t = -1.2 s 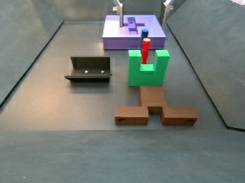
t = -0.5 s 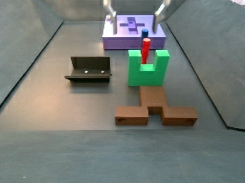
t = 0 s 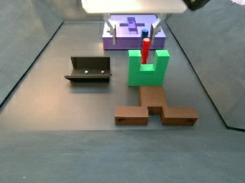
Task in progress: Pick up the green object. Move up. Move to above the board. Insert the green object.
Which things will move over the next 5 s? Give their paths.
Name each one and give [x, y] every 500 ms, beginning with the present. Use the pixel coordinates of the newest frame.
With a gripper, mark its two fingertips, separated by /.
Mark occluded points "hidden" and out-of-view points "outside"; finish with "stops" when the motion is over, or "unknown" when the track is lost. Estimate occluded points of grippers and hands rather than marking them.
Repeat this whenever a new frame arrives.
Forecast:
green U-shaped block: [148, 69] [148, 69] [148, 69] [145, 68] [146, 66] [148, 66] [149, 64] [153, 41] [158, 11] hidden hidden
gripper: [115, 43]/[149, 43] [113, 56]/[145, 57] [114, 64]/[144, 65] [120, 64]/[139, 65] [124, 63]/[138, 63] [124, 63]/[138, 63] [127, 61]/[141, 61] [127, 43]/[142, 43] outside outside outside

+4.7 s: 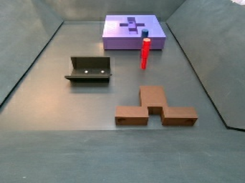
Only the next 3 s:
green U-shaped block: hidden hidden hidden [131, 0] [129, 6] [130, 10] [132, 12]
gripper: outside outside outside outside outside [113, 7]/[123, 7] [118, 8]/[127, 8]

